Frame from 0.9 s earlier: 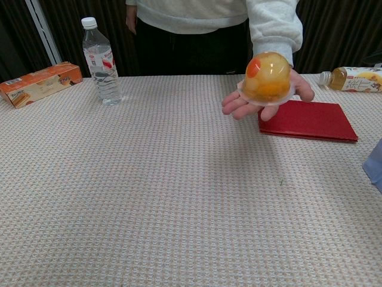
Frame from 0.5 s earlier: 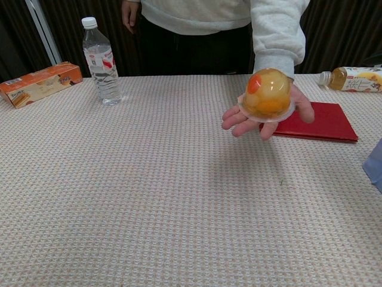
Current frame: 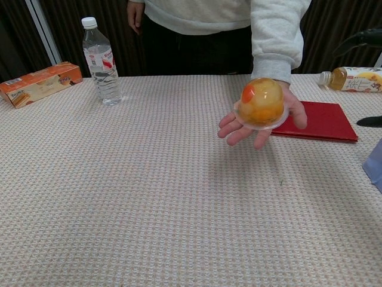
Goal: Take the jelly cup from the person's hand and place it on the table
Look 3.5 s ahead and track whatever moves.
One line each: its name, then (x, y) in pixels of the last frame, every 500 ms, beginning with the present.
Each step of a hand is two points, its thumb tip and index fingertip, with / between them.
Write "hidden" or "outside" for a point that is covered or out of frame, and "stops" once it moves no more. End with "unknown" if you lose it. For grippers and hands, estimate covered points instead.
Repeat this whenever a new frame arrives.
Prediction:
orange fruit jelly cup: (261, 103) (259, 107) (258, 111) (259, 107) (275, 91) (316, 144) (317, 183) (307, 195)
grey and black robot hand: (357, 123)/(333, 55) (298, 130)/(278, 75) (266, 127)/(253, 87) (264, 114)/(255, 82) (283, 99)/(272, 64) (327, 154)/(310, 117) (338, 187)/(316, 135) (360, 180)/(324, 109)
human hand on the right: (301, 127)/(257, 148) (298, 127)/(255, 150) (294, 132)/(254, 153) (292, 137)/(252, 154) (288, 135)/(244, 150) (289, 130)/(246, 145) (292, 124)/(250, 140) (299, 119)/(257, 134)
human hand on the left: (138, 26)/(139, 34) (139, 27)/(140, 34) (139, 26)/(141, 34) (140, 26)/(142, 34) (141, 27)/(143, 35) (144, 29)/(145, 36) (146, 30)/(147, 37) (147, 30)/(148, 37)

